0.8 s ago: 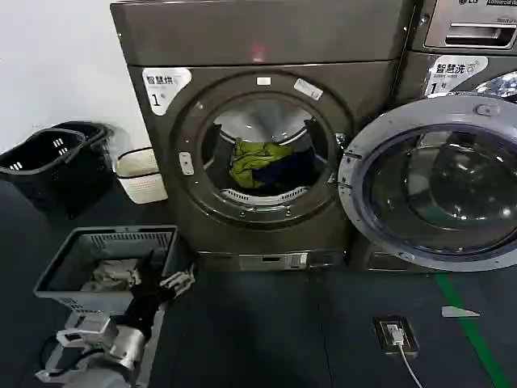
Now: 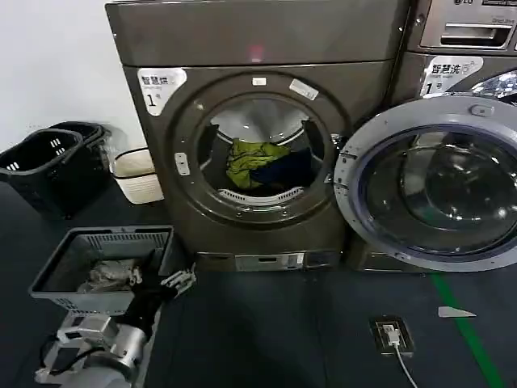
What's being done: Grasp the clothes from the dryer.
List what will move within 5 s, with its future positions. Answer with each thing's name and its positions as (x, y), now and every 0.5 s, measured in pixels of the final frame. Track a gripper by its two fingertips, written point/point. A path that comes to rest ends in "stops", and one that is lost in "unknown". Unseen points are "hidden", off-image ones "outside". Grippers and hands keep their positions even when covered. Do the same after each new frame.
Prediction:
yellow-green garment: (254, 163) (240, 163) (233, 164) (235, 163) (233, 164) (233, 170) (232, 176) (229, 183) (227, 191) (225, 200) (222, 213)

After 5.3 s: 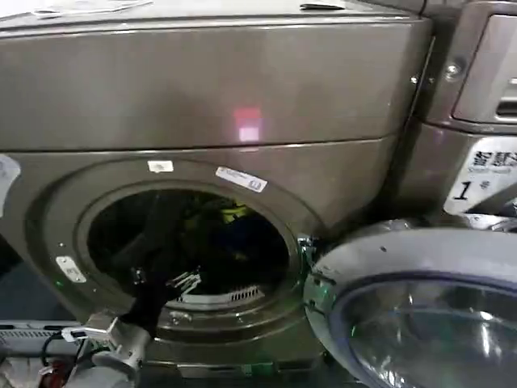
yellow-green garment: (219, 224) (218, 227) (217, 231) (216, 234) (216, 234) (216, 234) (216, 235) (217, 235) (218, 238) (219, 242) (220, 246)
robot's left gripper: (169, 234)/(200, 238) (188, 194)/(215, 196) (204, 163)/(229, 164) (215, 141)/(238, 142) (232, 152)/(252, 157) (263, 180)/(274, 197) (264, 211)/(266, 231) (261, 235)/(261, 236) (258, 234)/(258, 234) (272, 206)/(272, 206) (238, 168)/(238, 168)

